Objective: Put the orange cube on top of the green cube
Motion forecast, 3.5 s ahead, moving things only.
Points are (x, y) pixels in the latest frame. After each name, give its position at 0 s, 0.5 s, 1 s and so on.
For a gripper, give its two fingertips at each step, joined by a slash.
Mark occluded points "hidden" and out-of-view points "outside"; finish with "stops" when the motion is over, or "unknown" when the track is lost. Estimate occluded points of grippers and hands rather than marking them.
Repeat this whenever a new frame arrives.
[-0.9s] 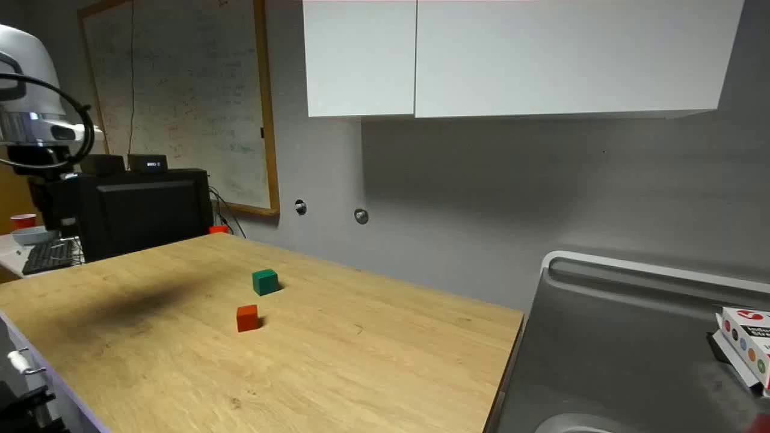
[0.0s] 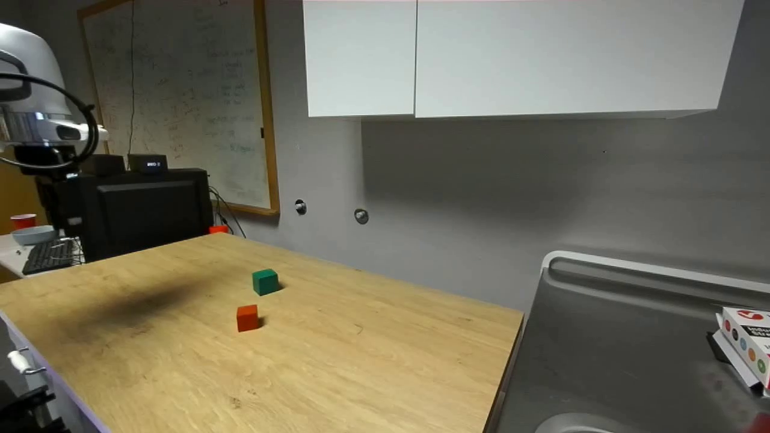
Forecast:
orange cube: (248, 318) (248, 318) (248, 318) (248, 318) (248, 318) (253, 312) (260, 283) (255, 267)
gripper: (78, 235)/(63, 228) (150, 236)/(143, 223) (214, 259)/(213, 240) (235, 301)/(238, 278) (237, 333)/(241, 312) (248, 325)/(250, 314) (256, 294)/(256, 285) (251, 276)/(248, 269)

